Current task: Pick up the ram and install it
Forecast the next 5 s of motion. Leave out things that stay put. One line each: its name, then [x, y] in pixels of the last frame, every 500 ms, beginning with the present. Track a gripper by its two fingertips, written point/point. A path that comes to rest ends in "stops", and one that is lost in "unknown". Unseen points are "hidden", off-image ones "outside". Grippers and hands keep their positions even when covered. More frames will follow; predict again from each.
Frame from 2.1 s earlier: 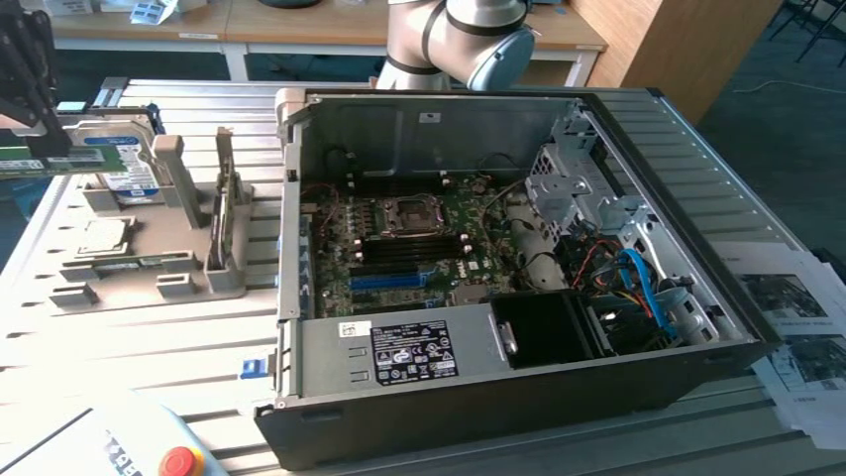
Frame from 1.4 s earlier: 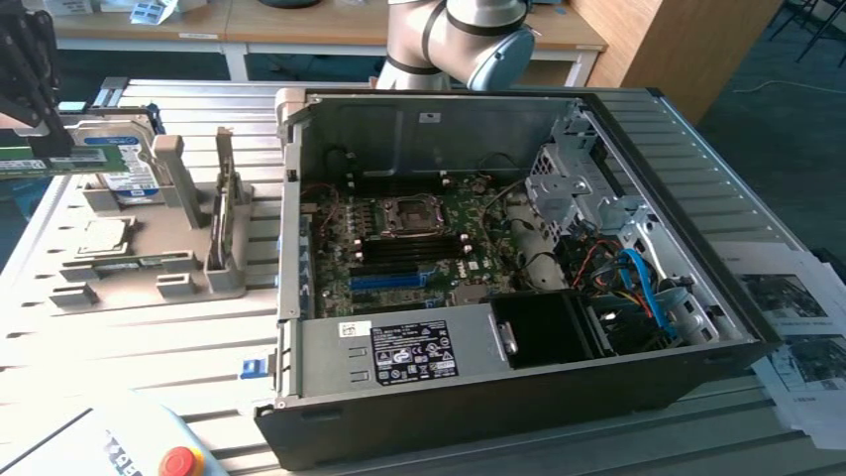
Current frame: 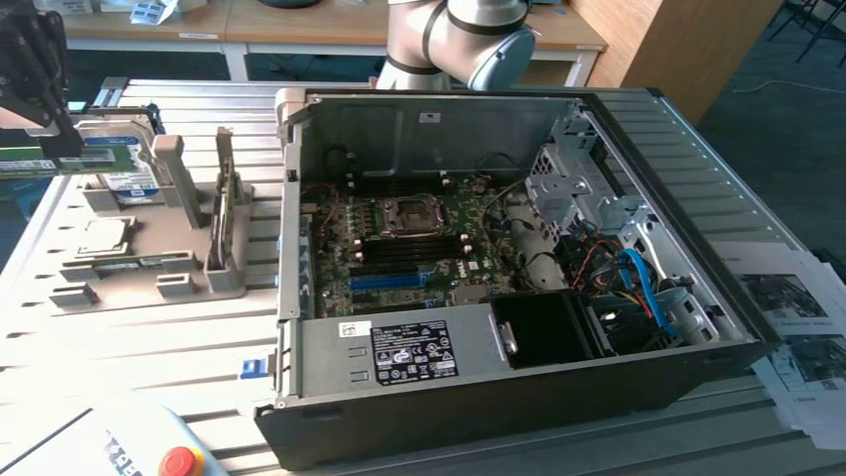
green RAM stick: [33, 161] [39, 161] [44, 161] [50, 160] [55, 160] [61, 160] [67, 160] [73, 160] [78, 160] [84, 160] [89, 160]
gripper: [87, 151]/[86, 152] [91, 151]/[90, 152] [95, 151]/[94, 152] [99, 151]/[98, 152] [104, 151]/[103, 153] [109, 152]/[108, 153] [114, 152]/[113, 153] [119, 152]/[118, 153] [123, 153]/[122, 154] [127, 153]/[126, 154] [131, 153]/[130, 154]

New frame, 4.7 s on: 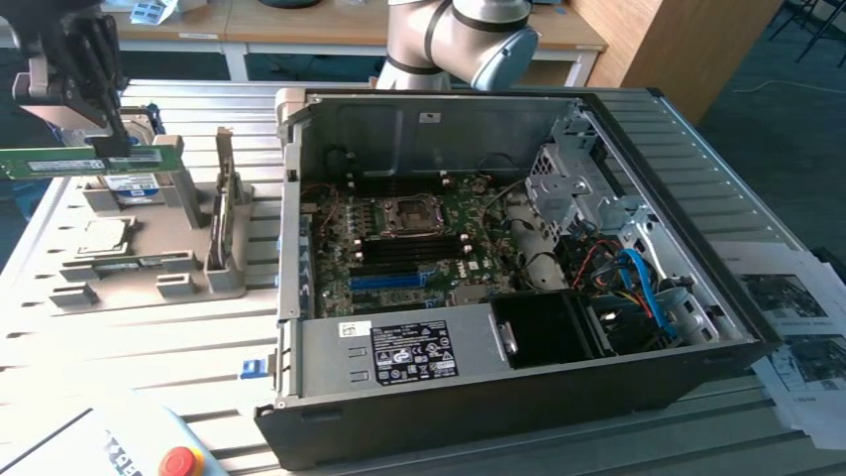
green RAM stick: [86, 160] [91, 160] [96, 160] [101, 160] [106, 160] [112, 160] [117, 160] [122, 160] [128, 160] [133, 160] [139, 160]
gripper: [129, 153]/[128, 154] [133, 153]/[132, 154] [137, 153]/[136, 154] [141, 154]/[140, 155] [145, 154]/[144, 155] [149, 154]/[149, 155] [154, 154]/[154, 155] [159, 154]/[158, 156] [164, 155]/[163, 156] [169, 155]/[168, 156] [174, 155]/[174, 156]

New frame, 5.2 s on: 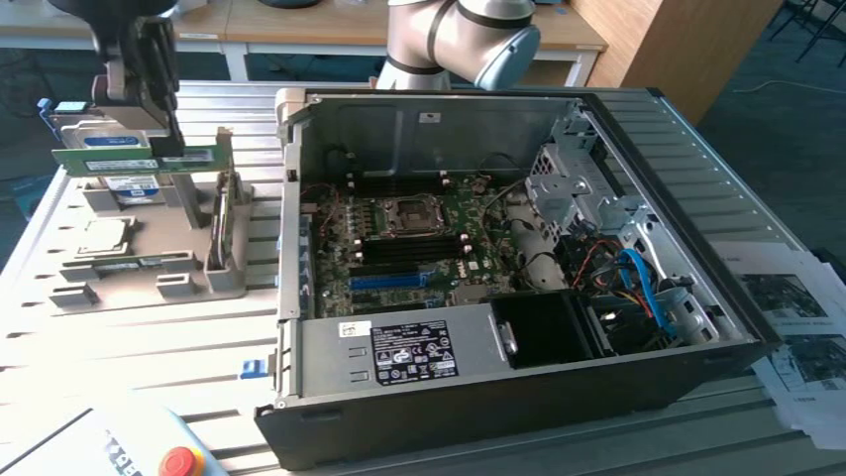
green RAM stick: [141, 160] [147, 160] [153, 160] [159, 160] [165, 160] [171, 160] [177, 160] [182, 160] [188, 160] [194, 161] [200, 161]
gripper: [176, 155]/[175, 156] [181, 156]/[181, 157] [187, 156]/[186, 157] [192, 156]/[192, 158] [197, 157]/[197, 158] [203, 157]/[202, 158] [208, 157]/[207, 158] [213, 158]/[212, 159] [218, 158]/[217, 159] [223, 159]/[223, 160] [229, 159]/[229, 161]

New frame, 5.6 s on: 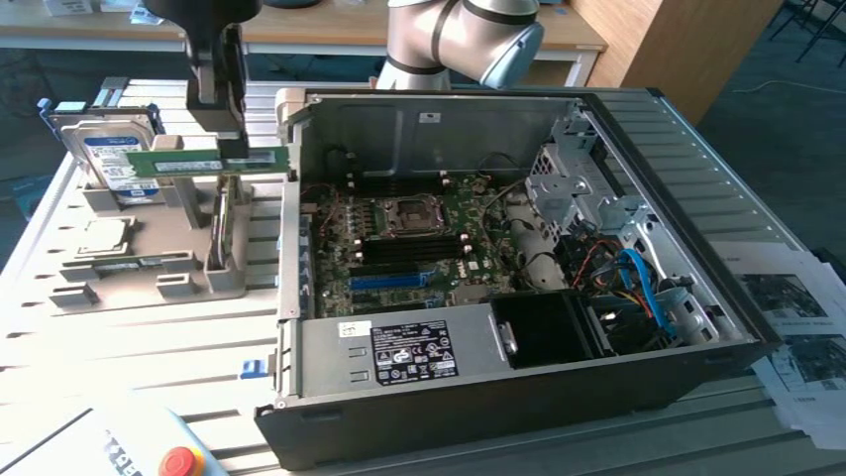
green RAM stick: [208, 161] [213, 162] [218, 162] [223, 163] [228, 163] [234, 163] [240, 164] [246, 164] [252, 165] [258, 165] [263, 166]
gripper: [235, 160]/[235, 161] [240, 161]/[240, 162] [245, 162]/[244, 163] [249, 162]/[249, 164] [254, 163]/[254, 164] [259, 164]/[259, 165] [265, 164]/[264, 166] [270, 165]/[269, 166] [275, 166]/[275, 167] [280, 167]/[280, 168] [285, 167]/[285, 169]

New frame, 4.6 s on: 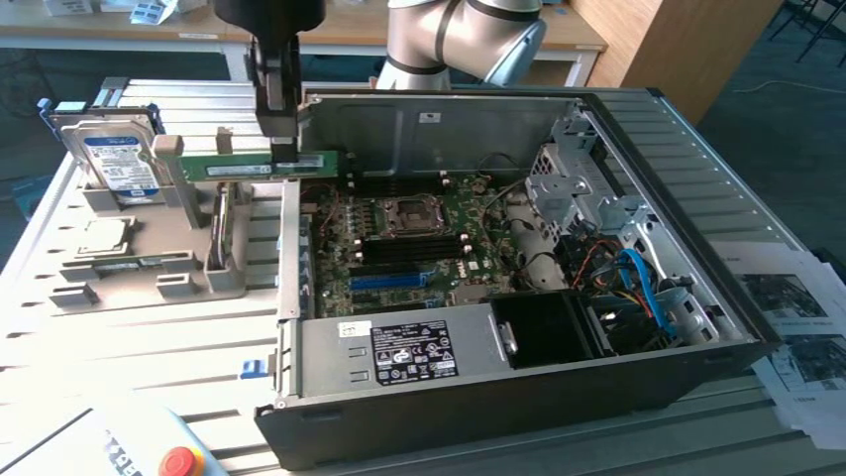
green RAM stick: [259, 165] [264, 166] [269, 167] [275, 167] [281, 168] [287, 168] [293, 169] [299, 169] [305, 170] [311, 171] [316, 172]
gripper: [281, 167]/[281, 168] [286, 168]/[286, 169] [291, 168]/[291, 169] [296, 169]/[296, 170] [302, 170]/[301, 171] [307, 171]/[307, 172] [313, 172]/[313, 173] [319, 173]/[319, 174] [325, 174]/[325, 175] [331, 175]/[331, 176] [337, 176]/[337, 177]

